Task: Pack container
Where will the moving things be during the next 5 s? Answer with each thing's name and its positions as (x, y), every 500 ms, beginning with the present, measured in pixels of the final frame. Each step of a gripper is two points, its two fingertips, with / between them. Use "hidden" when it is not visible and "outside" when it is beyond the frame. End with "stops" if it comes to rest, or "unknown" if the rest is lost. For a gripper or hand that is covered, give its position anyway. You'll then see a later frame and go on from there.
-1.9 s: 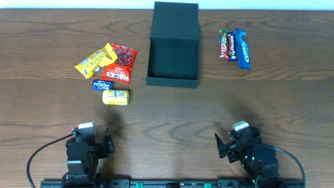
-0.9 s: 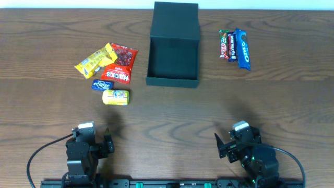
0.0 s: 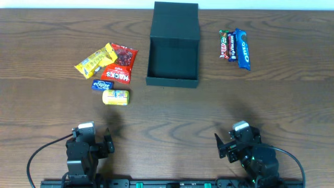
dark green box with open lid: (174, 45) (174, 45) (174, 45) (174, 45) (174, 45) (176, 52) (180, 57) (180, 63) (179, 65) stops
robot's right gripper: (216, 135)/(241, 125) (213, 131)/(238, 121) (203, 129)/(212, 124) (190, 89)/(210, 90) (194, 67)/(209, 66) (201, 75)/(201, 75) (206, 88)/(206, 88) (204, 96)/(204, 96) (203, 98)/(203, 98) (192, 102)/(216, 101) (201, 71)/(223, 70)

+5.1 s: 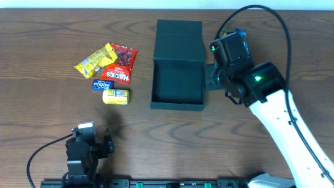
robot's right gripper: (208, 76)/(214, 76) (197, 101)/(197, 101) (198, 102)/(198, 102) (203, 101)/(203, 101) (201, 101)/(201, 101) (193, 72)/(220, 70) (197, 83)/(226, 80) (221, 49)/(250, 51) (240, 33)/(266, 37) (239, 46)/(261, 50) (239, 48)/(260, 52)

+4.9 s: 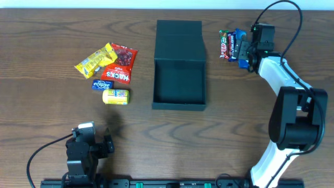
blue Oreo pack: (243, 49) (243, 49) (243, 49) (243, 48) (246, 43) (243, 35) (206, 41) (185, 59) (175, 69) (178, 68) (179, 76)
robot's right gripper: (239, 47)/(261, 50) (237, 52)/(257, 55) (240, 53)/(254, 56) (240, 54)/(253, 56) (242, 54)/(251, 55) (254, 26)/(264, 27) (207, 50)/(214, 44) (178, 69)/(183, 61) (182, 75)/(186, 67) (182, 74)/(190, 64) (183, 73)/(189, 66)

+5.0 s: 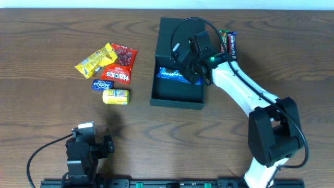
robot's left gripper: (81, 133)/(107, 130) (81, 133)/(107, 130) (81, 133)/(107, 130) (81, 133)/(107, 130) (81, 133)/(107, 130) (82, 132)/(108, 130) (106, 128)/(122, 121) (93, 114)/(115, 106) (83, 69)/(109, 69) (82, 46)/(105, 57) (87, 52)/(109, 64)
robot's right gripper: (183, 73)/(189, 66) (187, 80)/(187, 80) (189, 83)/(189, 83) (191, 82)/(191, 82) (186, 59)/(186, 59) (198, 58)/(198, 58) (200, 56)/(207, 53) (192, 37)/(218, 27) (206, 27)/(233, 20) (204, 41)/(230, 36) (204, 42)/(230, 37)

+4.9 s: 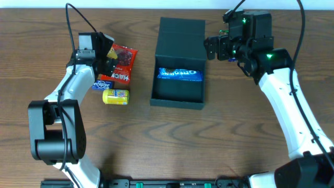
yellow candy bag: (97, 61) (97, 61) (97, 56) (96, 47) hidden hidden hidden hidden (173, 82) (172, 83) (167, 80)
robot's left gripper: (87, 52)/(109, 64) (89, 55)/(108, 66) (97, 60)/(103, 64) (97, 55)/(98, 55) (105, 36)/(105, 36) (171, 63)/(171, 63) (171, 75)/(171, 75) (162, 59)/(170, 60) (93, 46)/(114, 42) (82, 43)/(104, 40) (84, 43)/(107, 40)
robot's right gripper: (204, 42)/(230, 38) (204, 42)/(230, 37) (204, 42)/(230, 38) (204, 42)/(230, 38) (227, 37)/(253, 38) (244, 35)/(270, 39) (243, 39)/(269, 44) (240, 48)/(263, 52) (185, 65)/(207, 68) (162, 84)/(179, 89) (166, 85)/(168, 86)

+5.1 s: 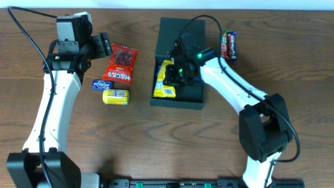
robot's left gripper: (85, 43)/(107, 40) (86, 43)/(108, 40) (85, 43)/(108, 40) (85, 43)/(108, 40) (87, 43)/(110, 40) (88, 43)/(110, 40) (88, 43)/(111, 40) (88, 43)/(111, 41) (91, 48)/(109, 46) (116, 64)/(123, 63) (142, 76)/(142, 76)
robot's right gripper: (164, 83)/(166, 83) (170, 81)/(171, 81) (166, 87)/(168, 88) (169, 88)/(187, 90) (173, 71)/(173, 71) (172, 83)/(172, 83) (172, 72)/(172, 72) (165, 80)/(165, 80) (168, 77)/(168, 77) (169, 92)/(169, 92) (177, 90)/(177, 90)

